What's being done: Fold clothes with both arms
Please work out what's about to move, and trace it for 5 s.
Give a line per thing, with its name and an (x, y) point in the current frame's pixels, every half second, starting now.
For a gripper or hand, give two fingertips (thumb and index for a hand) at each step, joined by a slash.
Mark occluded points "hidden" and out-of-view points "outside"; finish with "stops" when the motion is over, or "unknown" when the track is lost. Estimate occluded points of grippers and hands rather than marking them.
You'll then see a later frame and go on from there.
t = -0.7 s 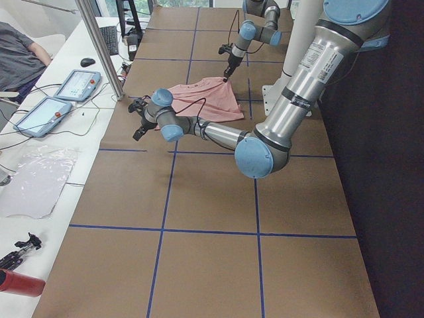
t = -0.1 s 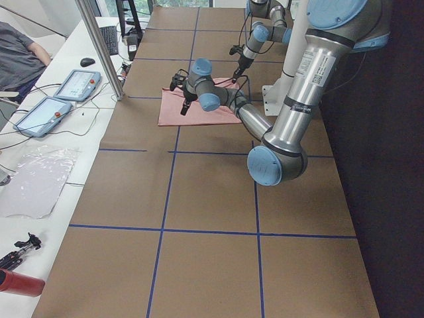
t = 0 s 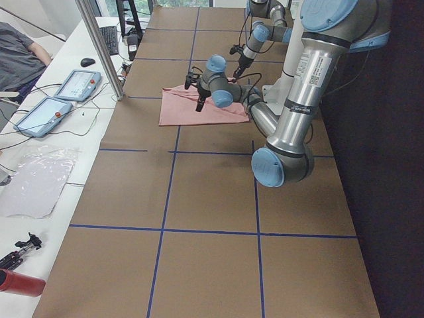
pink shirt: (204, 103) (204, 103) (204, 103) (204, 103) (204, 103) (204, 103) (205, 102) (208, 99) (214, 100) (221, 100) (218, 103)
robot's left gripper: (197, 111)/(201, 98) (235, 112)/(234, 102) (245, 119)/(244, 110) (247, 120)/(246, 113) (248, 120)/(247, 115) (248, 119)/(248, 116) (248, 117)/(248, 117) (253, 98)/(253, 97) (259, 78)/(259, 78) (244, 85)/(244, 85) (224, 94)/(224, 94)
robot's right gripper: (233, 83)/(233, 83) (233, 82)/(233, 81) (233, 81)/(233, 81) (233, 81)/(233, 81) (233, 81)/(233, 81) (233, 81)/(233, 81) (233, 81)/(233, 81) (236, 73)/(237, 72) (244, 59)/(245, 59) (237, 65)/(238, 64) (219, 73)/(220, 73)

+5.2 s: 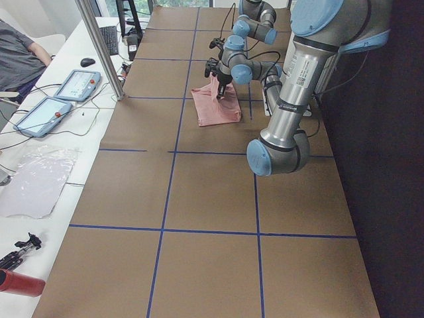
person's hand: outside outside (2, 57)/(4, 64) outside outside outside outside outside (5, 27)/(1, 24) (12, 18)/(7, 15) (17, 12)/(13, 8)
robot's left gripper: (218, 98)/(218, 98) (197, 113)/(197, 113) (175, 124)/(180, 116) (179, 122)/(186, 111) (171, 132)/(183, 123) (157, 166)/(172, 154) (166, 209)/(177, 189) (184, 235)/(193, 212) (188, 238)/(196, 215) stops
robot's right gripper: (213, 76)/(214, 76) (195, 87)/(195, 87) (175, 87)/(182, 80) (180, 73)/(185, 64) (194, 41)/(194, 32) (208, 15)/(207, 7) (221, 10)/(220, 3) stops

